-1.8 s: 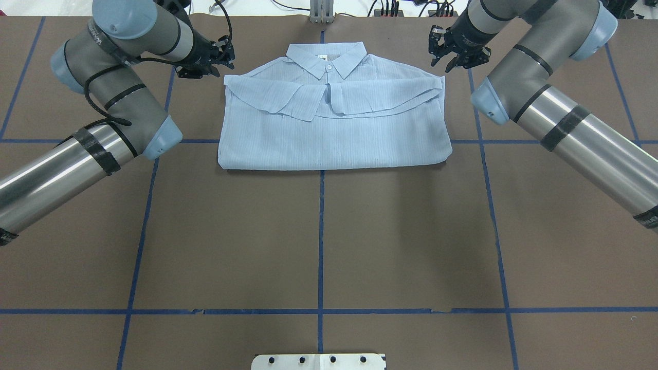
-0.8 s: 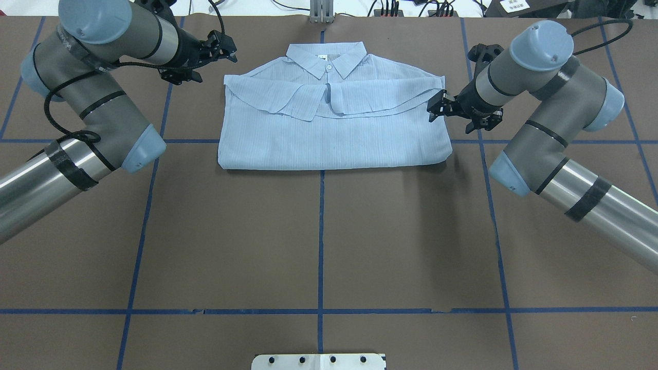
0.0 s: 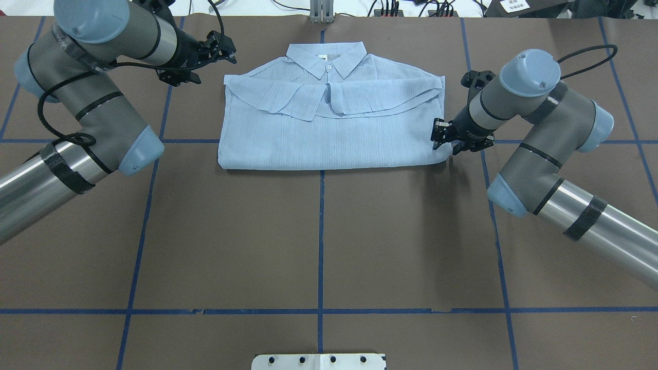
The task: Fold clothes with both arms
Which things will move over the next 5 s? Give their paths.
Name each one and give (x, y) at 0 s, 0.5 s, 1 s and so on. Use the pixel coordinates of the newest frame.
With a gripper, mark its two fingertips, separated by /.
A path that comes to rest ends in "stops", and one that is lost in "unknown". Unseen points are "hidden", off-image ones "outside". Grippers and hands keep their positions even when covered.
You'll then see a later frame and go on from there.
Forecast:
light blue collared shirt: (334, 115) (334, 115) (357, 130) (381, 158) (400, 214) (408, 236) stops
robot's left gripper: (200, 79)/(233, 61) (200, 79)/(232, 61) (199, 80)/(232, 62) (196, 82)/(229, 63) (200, 83)/(233, 65) (209, 94)/(242, 77) (253, 143)/(286, 126) (268, 184)/(301, 167) (265, 193)/(297, 178) (271, 197)/(297, 186) (282, 195)/(291, 191)
robot's right gripper: (435, 146)/(454, 151) (442, 149)/(442, 149) (464, 159)/(464, 159) (489, 224)/(489, 224) (460, 340)/(461, 340) (451, 359)/(469, 355) (451, 248)/(490, 254) (466, 199)/(503, 209) (465, 193)/(502, 204) (467, 188)/(503, 199) (468, 186)/(505, 197)

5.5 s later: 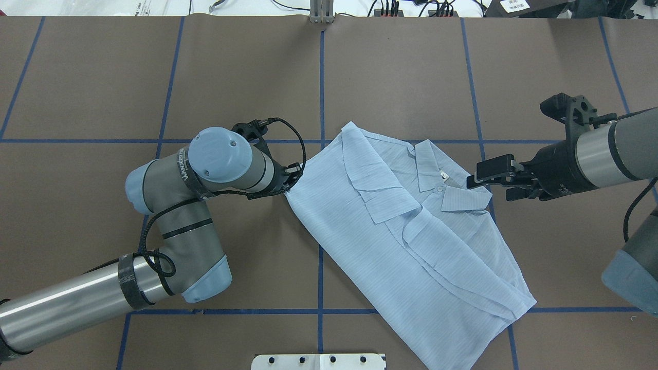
light blue collared shirt: (409, 236) (386, 223) (352, 198) (345, 187) (343, 183) stops
robot's left gripper: (285, 186)/(285, 185) (265, 150)/(266, 150) (254, 106)/(254, 106) (280, 78)/(280, 78) (288, 73)/(288, 73) (274, 72)/(278, 70) (252, 64)/(280, 53) (215, 79)/(245, 67) (191, 89)/(222, 77) stops
robot's right gripper: (468, 184)/(504, 195) (468, 179)/(505, 190) (465, 173)/(500, 185) (460, 172)/(495, 183) (458, 171)/(493, 182) (456, 170)/(492, 181) (452, 169)/(488, 179) (412, 176)/(452, 181) (371, 211)/(411, 203) (352, 261)/(390, 246) (345, 270)/(382, 254)

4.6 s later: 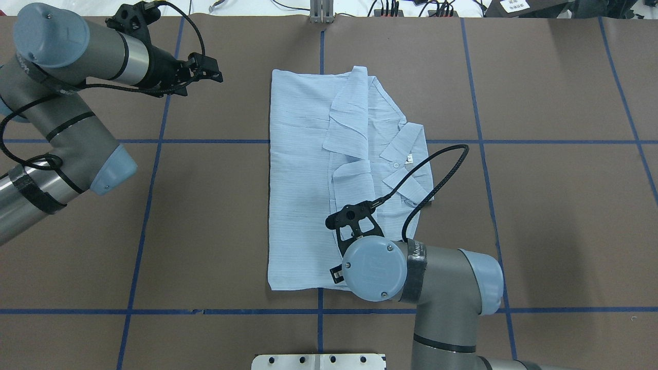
robot's left gripper: (188, 91)/(220, 78) (189, 92)/(221, 80) (190, 92)/(223, 80) (191, 91)/(223, 79) (192, 91)/(225, 78) (194, 90)/(227, 77) (198, 92)/(230, 79) (204, 91)/(237, 78) (208, 91)/(240, 79) (206, 94)/(238, 82) (203, 96)/(236, 84)
robot's right gripper: (349, 267)/(386, 251) (347, 270)/(383, 255) (351, 271)/(387, 256) (347, 273)/(384, 257) (350, 276)/(386, 260) (356, 273)/(391, 257) (374, 257)/(410, 241) (406, 248)/(442, 231) (427, 237)/(465, 219) (369, 216)/(407, 198) (341, 215)/(372, 200)

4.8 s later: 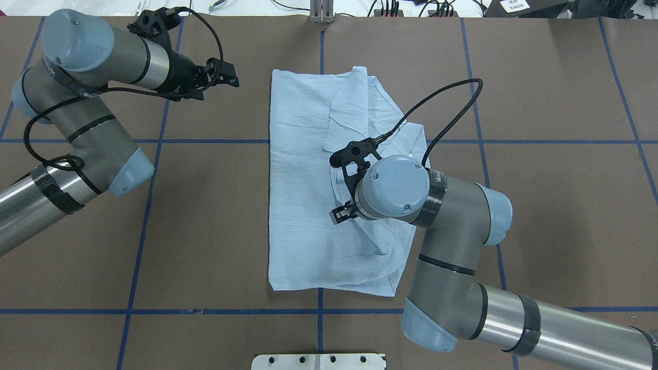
robot's right gripper: (346, 213)/(381, 196) (343, 216)/(366, 204) (344, 217)/(359, 208) (344, 215)/(355, 208) (343, 208)/(356, 200) (341, 206)/(354, 198) (342, 213)/(354, 207) (348, 208)/(348, 208) (369, 204)/(369, 204) (445, 205)/(445, 205) (432, 199)/(449, 192)

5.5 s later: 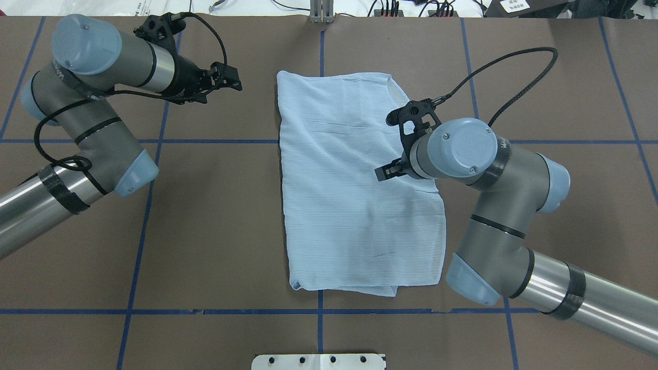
robot's left gripper: (207, 99)/(239, 87) (225, 126)/(256, 111) (270, 204)/(302, 184) (291, 259)/(324, 242) (286, 269)/(317, 254) (289, 275)/(316, 263) (297, 272)/(310, 266) (302, 263)/(302, 263) (291, 259)/(291, 259) stops
robot's right gripper: (387, 171)/(424, 158) (379, 163)/(416, 151) (392, 175)/(431, 169) (397, 179)/(436, 175) (397, 179)/(437, 175) (398, 179)/(437, 175) (398, 179)/(437, 175) (396, 182)/(436, 179) (375, 216)/(415, 219) (364, 245)/(402, 260) (371, 249)/(405, 270)

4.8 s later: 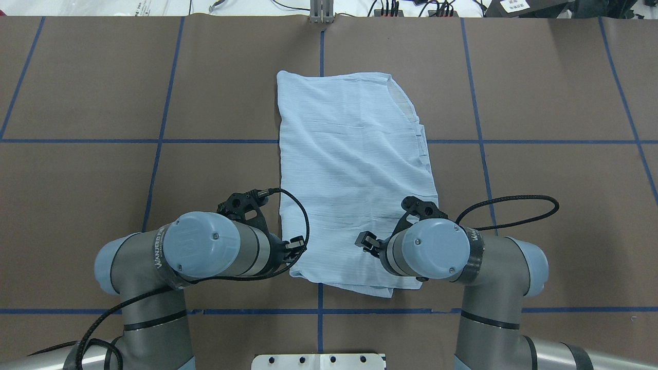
robot's right gripper: (367, 248)/(402, 268) (377, 251)/(410, 273) (379, 255)/(414, 277) (378, 262)/(412, 283) (378, 265)/(412, 287) (379, 268)/(411, 288) (380, 270)/(410, 288) (380, 270)/(410, 288) (386, 274)/(399, 282) (389, 276)/(394, 280) (379, 263)/(402, 283)

